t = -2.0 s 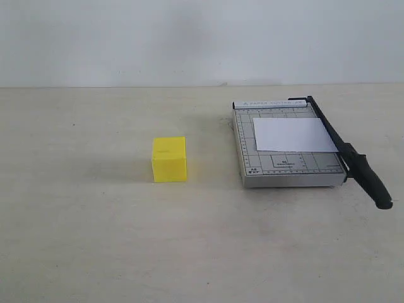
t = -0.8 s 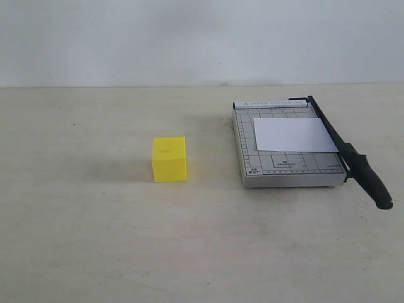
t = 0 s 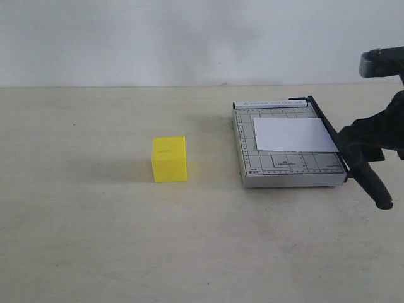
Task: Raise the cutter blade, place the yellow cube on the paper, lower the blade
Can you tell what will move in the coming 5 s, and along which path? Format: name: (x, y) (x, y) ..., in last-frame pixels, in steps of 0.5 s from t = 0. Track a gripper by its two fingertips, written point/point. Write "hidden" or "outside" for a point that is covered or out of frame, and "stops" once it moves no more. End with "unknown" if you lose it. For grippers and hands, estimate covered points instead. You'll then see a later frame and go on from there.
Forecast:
black cutter blade arm: (355, 159) (355, 159) (355, 159) (356, 145) (358, 128) (360, 114) stops
robot's right gripper: (303, 114)/(341, 105) (302, 136)/(337, 123) (304, 153)/(332, 142) (313, 144)/(326, 140) (315, 84)/(328, 80) (288, 42)/(312, 35) (364, 69)/(393, 66) outside outside outside outside

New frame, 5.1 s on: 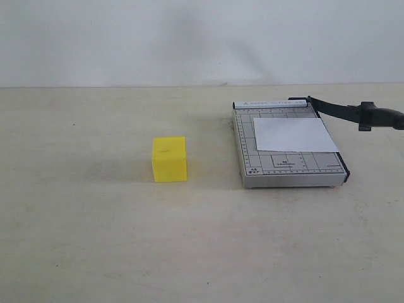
robot's left gripper: outside outside outside outside (25, 70)/(69, 80) (209, 87)/(212, 89) (254, 93)/(256, 94) (258, 116)/(260, 118) (282, 102)/(283, 103) (244, 108)/(246, 109) (277, 108)/(279, 110)

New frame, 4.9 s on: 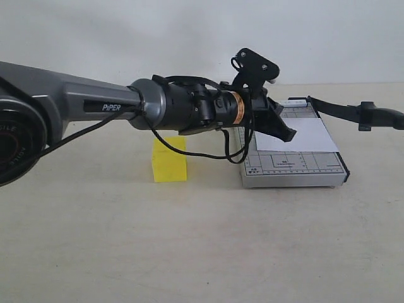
white paper sheet: (294, 134) (294, 134) (295, 135) (298, 135) (306, 138) (310, 134) stops
robot's left gripper: (275, 108)/(277, 109) (265, 113)/(267, 114) (267, 121)/(269, 123) (266, 127)/(268, 128) (278, 136)/(280, 137) (283, 130)/(285, 131) (283, 119)/(296, 127) (216, 85)/(243, 100) (144, 89)/(182, 98) (124, 124)/(166, 121) (127, 124)/(186, 119)

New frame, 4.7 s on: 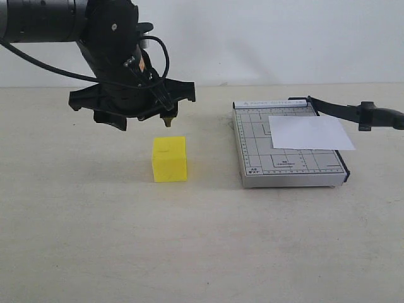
yellow cube: (169, 159) (169, 159) (169, 159) (169, 159) (169, 159) (169, 159) (167, 159) (195, 131) (243, 100) (271, 101) (284, 113)
robot's left gripper: (126, 123)/(168, 120) (137, 137)/(194, 131) (132, 141)/(187, 139) (136, 142)/(190, 140) (145, 147)/(196, 146) (140, 150)/(192, 151) (149, 150)/(183, 151) (165, 131)/(198, 134) (232, 72)/(267, 76) (259, 84)/(293, 85) (264, 102)/(297, 108)

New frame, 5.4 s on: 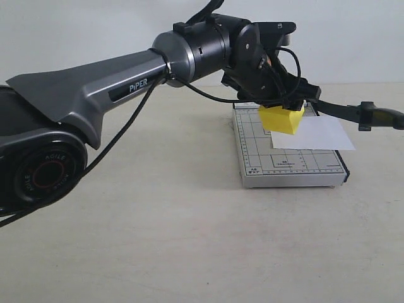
yellow cube: (282, 113) (288, 105) (288, 117) (285, 120) (286, 118) (287, 116) (287, 123) stops
robot's left gripper: (265, 99)/(298, 105) (271, 93)/(304, 97) (271, 106)/(303, 110) (268, 107)/(301, 112) (271, 101)/(303, 106) (270, 103)/(302, 108) (268, 104)/(307, 111) (259, 68)/(294, 75) (242, 16)/(262, 20) outside outside/(11, 12)

